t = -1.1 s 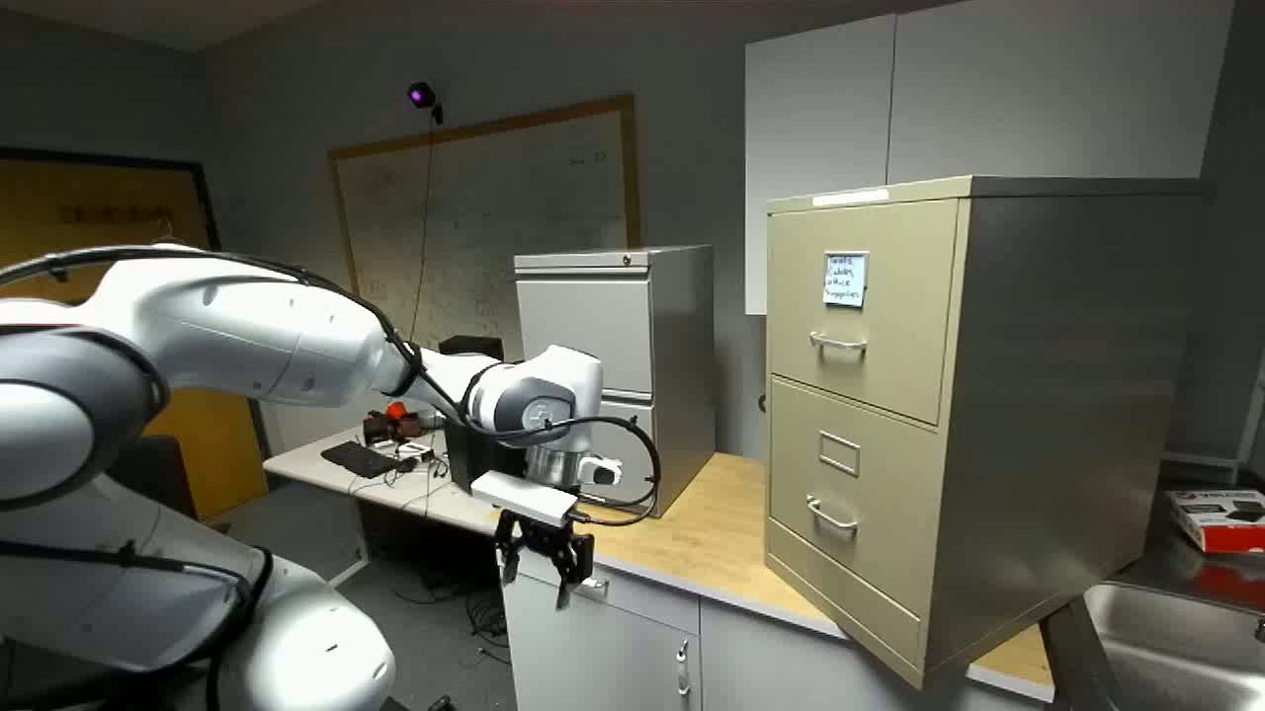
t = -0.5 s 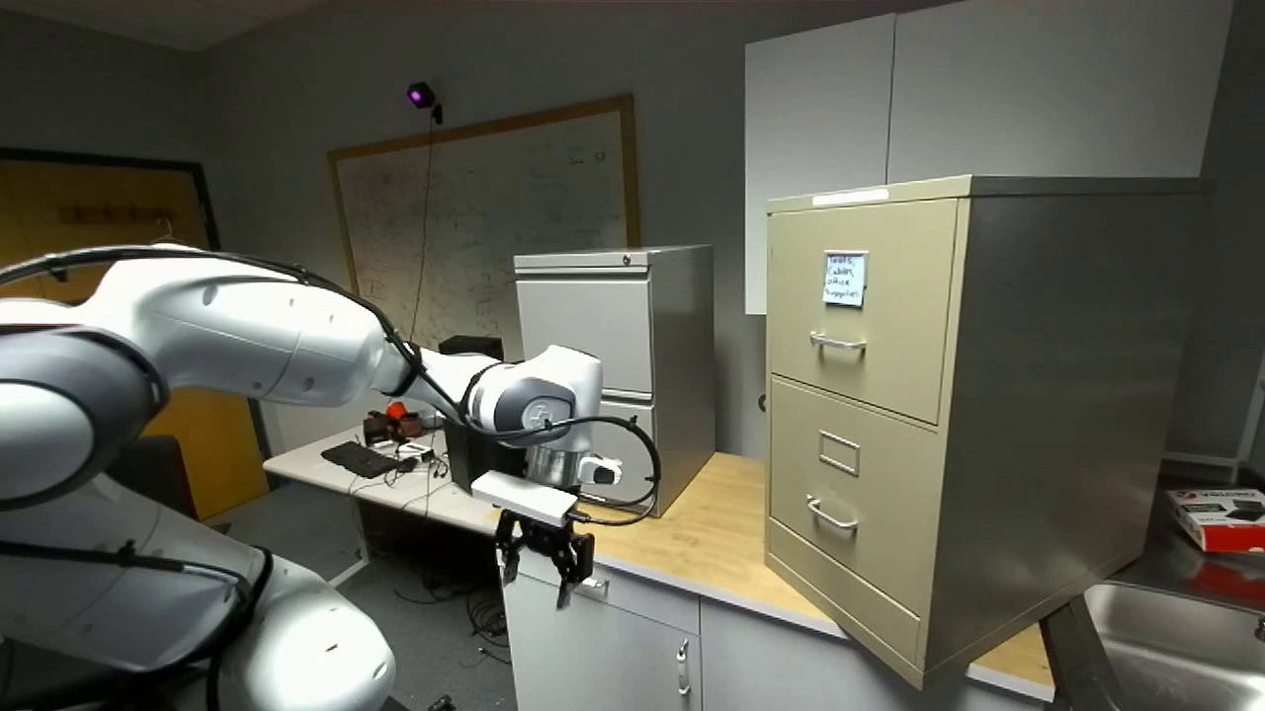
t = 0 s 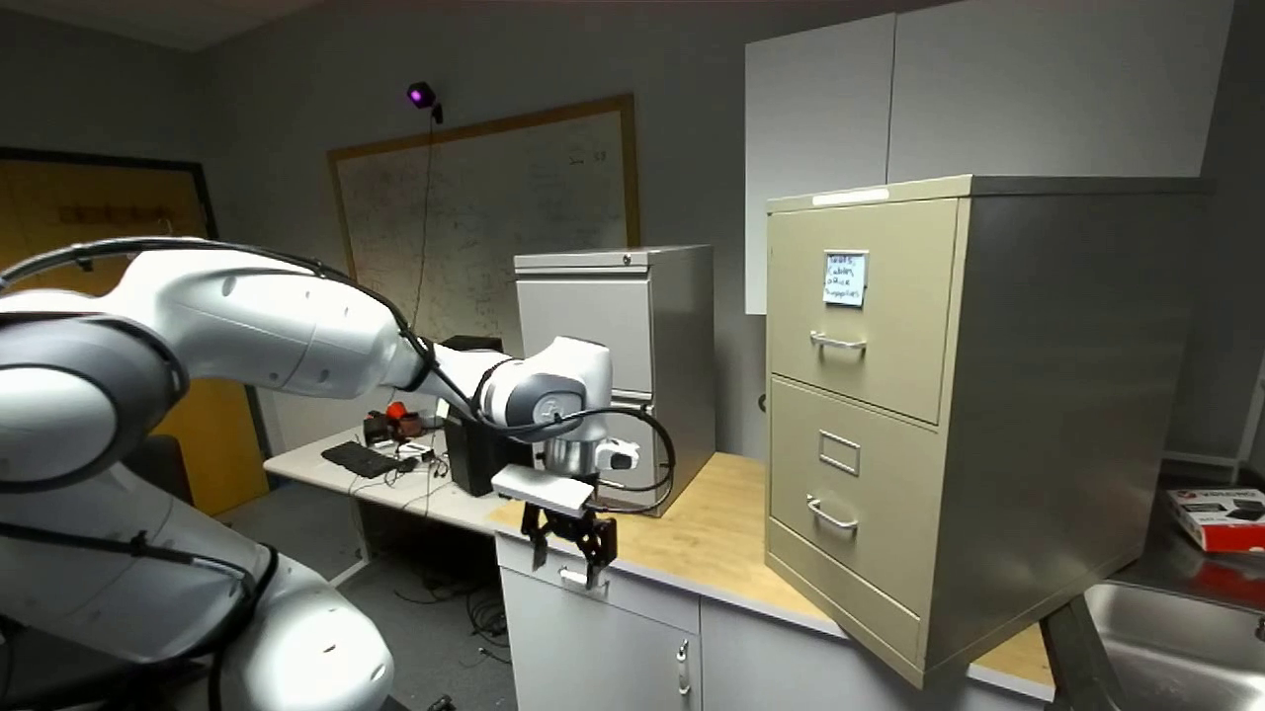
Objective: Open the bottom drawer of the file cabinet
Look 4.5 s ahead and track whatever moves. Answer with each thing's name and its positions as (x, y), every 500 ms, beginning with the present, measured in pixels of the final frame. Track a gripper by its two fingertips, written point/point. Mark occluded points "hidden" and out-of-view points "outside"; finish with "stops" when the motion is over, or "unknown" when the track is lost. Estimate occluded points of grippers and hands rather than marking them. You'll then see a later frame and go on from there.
gripper: (588, 587)/(539, 567) (669, 545)/(623, 526) (727, 534)/(684, 505) (780, 552)/(739, 513) (816, 550)/(779, 506) (833, 557)/(801, 511) (866, 563)/(838, 512) (863, 550)/(841, 500) (852, 560)/(833, 510) (840, 550)/(828, 516)

